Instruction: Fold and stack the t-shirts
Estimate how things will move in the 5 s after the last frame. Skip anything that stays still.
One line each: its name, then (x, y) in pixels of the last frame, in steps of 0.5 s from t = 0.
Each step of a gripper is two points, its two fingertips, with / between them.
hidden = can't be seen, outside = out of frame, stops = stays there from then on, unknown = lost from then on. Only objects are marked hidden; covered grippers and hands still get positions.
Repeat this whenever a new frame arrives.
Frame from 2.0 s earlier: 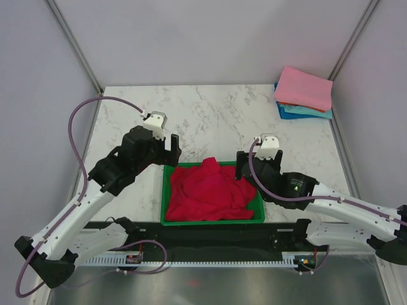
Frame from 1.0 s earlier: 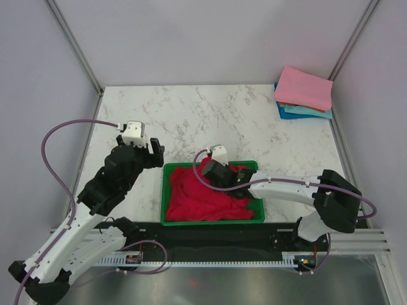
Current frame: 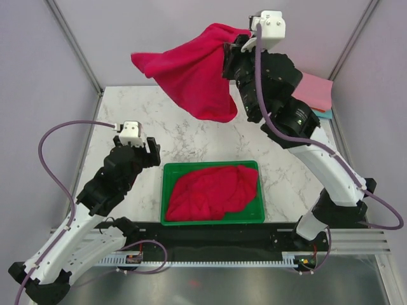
red t-shirt with white label: (194, 73) (196, 132) (196, 132) (215, 123) (248, 107) (246, 106) (245, 105) (231, 108) (186, 121) (152, 128) (142, 130)
green plastic bin: (212, 193) (212, 194) (212, 194) (225, 178) (248, 150) (254, 154) (265, 155) (272, 150) (276, 149) (294, 155) (311, 158)
crumpled red t-shirt: (211, 193) (211, 194) (211, 194) (224, 178) (246, 151) (254, 155) (265, 156) (272, 153) (274, 153) (291, 157) (308, 160)
robot's left gripper: (139, 144)/(159, 145) (138, 144)/(158, 145) (138, 144)/(158, 144) (138, 144)/(158, 144) (139, 144)/(159, 145) (158, 134)/(180, 137) (198, 122)/(216, 120) (210, 115)/(215, 112) (154, 117)/(154, 117) (136, 123)/(137, 122) (139, 126)/(140, 125)
robot's right gripper: (224, 44)/(225, 44) (226, 158)/(246, 154) (215, 166)/(234, 159) (224, 168)/(238, 162) (276, 165)/(276, 165) (284, 169)/(284, 169) (296, 164)/(297, 164) (300, 162)/(301, 162) (301, 161)/(302, 161) (325, 156)/(349, 158) (258, 124)/(275, 128)

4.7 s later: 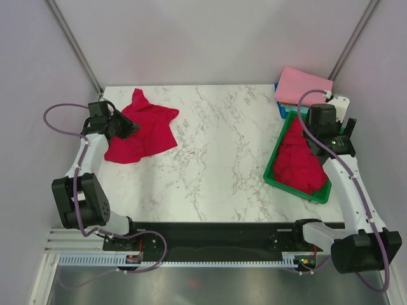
red t-shirt with white label: (142, 130) (142, 130) (142, 130) (142, 130) (142, 130) (142, 130) (156, 131) (186, 135) (194, 140) (201, 145) (207, 149)
green plastic bin: (303, 158) (318, 159) (333, 160) (337, 160) stops
crumpled red t-shirt: (300, 159) (314, 161) (328, 163) (332, 163) stops
robot's left gripper: (139, 128)/(140, 127) (139, 126)/(140, 125) (139, 128)/(140, 127) (131, 141)/(140, 131) (136, 149)/(136, 149) (127, 161)/(138, 152) (128, 160)/(139, 152) (142, 161)/(153, 155) (147, 168)/(161, 163) (143, 142)/(158, 136) (177, 97)/(190, 91)
robot's right gripper: (314, 131)/(339, 139) (239, 147)/(253, 150) (280, 165)/(297, 175) (245, 162)/(264, 165) (201, 167)/(218, 165) (163, 142)/(177, 139) (166, 145)/(166, 145) (239, 139)/(239, 139) (263, 153)/(263, 153) (281, 151)/(281, 151) (274, 161)/(274, 161)

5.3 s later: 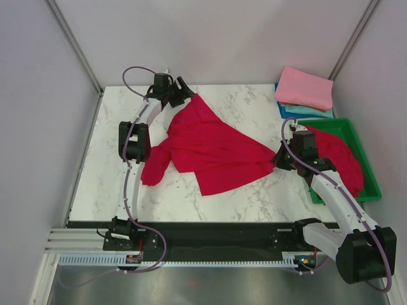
red t-shirt with white label: (207, 149) (207, 149) (207, 149) (207, 144) (200, 145) (194, 152) (203, 155) (205, 156) (210, 154) (210, 153) (201, 150)
robot's left gripper: (185, 102)/(195, 95) (193, 98)/(199, 92) (200, 99)/(200, 99) (170, 62)/(170, 62) (126, 86)/(126, 86) (12, 134)/(12, 134) (88, 36)/(88, 36) (153, 111)/(170, 109) (141, 101)/(159, 96) (171, 117)/(187, 113) (138, 123)/(153, 116)
robot's right gripper: (272, 161)/(272, 161) (270, 162)/(270, 162) (270, 163)/(270, 163) (275, 143)/(275, 143) (300, 118)/(300, 118) (387, 153)/(387, 153) (314, 85)/(314, 85) (259, 109)/(278, 113) (242, 117)/(261, 119) (236, 132)/(253, 134) (233, 135)/(250, 138)

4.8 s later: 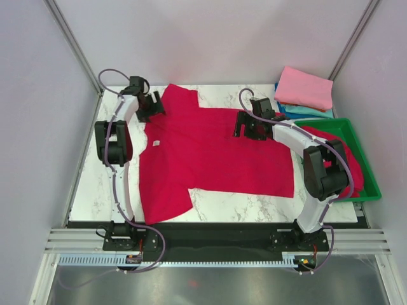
red t-shirt with white label: (207, 151) (196, 149) (196, 149) (194, 148) (193, 147) (193, 147) (193, 147) (194, 146) stops
robot's left gripper: (150, 122)/(165, 115) (144, 122)/(160, 116) (148, 160)/(164, 154) (137, 160)/(153, 152) (135, 172)/(152, 161) (153, 215)/(168, 206) (151, 211)/(166, 201) (162, 203)/(166, 201) (161, 193)/(161, 193) stops
robot's right gripper: (234, 135)/(251, 138) (233, 132)/(250, 135) (227, 120)/(242, 123) (221, 113)/(233, 119) (216, 113)/(226, 118) (215, 120)/(224, 122) (228, 132)/(240, 129) (233, 139)/(247, 137) (252, 167)/(271, 172) (270, 182)/(285, 190) (273, 180)/(279, 184)

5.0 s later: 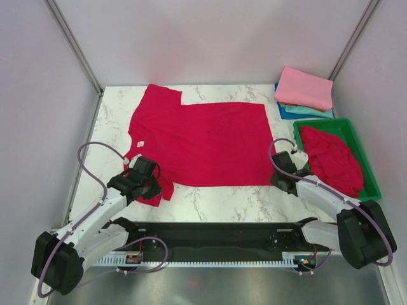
red t-shirt with white label: (195, 144) (198, 143) (198, 138) (197, 133) stops
robot's left gripper: (160, 191)/(160, 191) (166, 188)/(166, 188) (160, 160)/(160, 160) (158, 140)/(158, 140) (159, 131)/(159, 131) (147, 118)/(159, 115) (146, 135)/(159, 136) (166, 138)/(175, 141) (165, 137)/(172, 139) (165, 140)/(172, 143) (168, 141)/(168, 141)
robot's right gripper: (274, 180)/(279, 183) (275, 186)/(275, 186) (271, 161)/(271, 161) (274, 150)/(274, 150) (272, 148)/(272, 148) (272, 146)/(272, 146) (266, 136)/(284, 145) (248, 167)/(264, 172) (247, 164)/(261, 168) stops

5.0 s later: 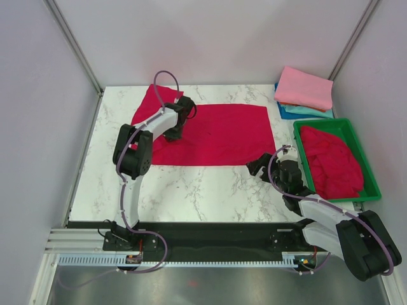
red t-shirt with white label: (197, 132) (197, 132) (197, 130) (197, 130) (197, 130) (197, 130) (197, 130) (198, 136) (200, 147) (201, 151) (201, 151)
robot's left gripper: (168, 141)/(168, 141) (144, 118)/(144, 118) (137, 111)/(148, 114) (119, 130)/(135, 126) (128, 172)/(138, 160) (120, 152)/(129, 139) (126, 165)/(132, 156) (125, 154)/(125, 154) (116, 166)/(118, 163) (108, 155)/(117, 141) (130, 99)/(142, 88)
robot's right gripper: (247, 164)/(261, 168) (247, 164)/(261, 169) (246, 166)/(260, 170) (246, 165)/(260, 170) (255, 150)/(271, 158) (261, 156)/(278, 165) (262, 155)/(277, 163) (271, 162)/(271, 162) (279, 171)/(279, 171) (273, 167)/(289, 177) (244, 171)/(258, 173)

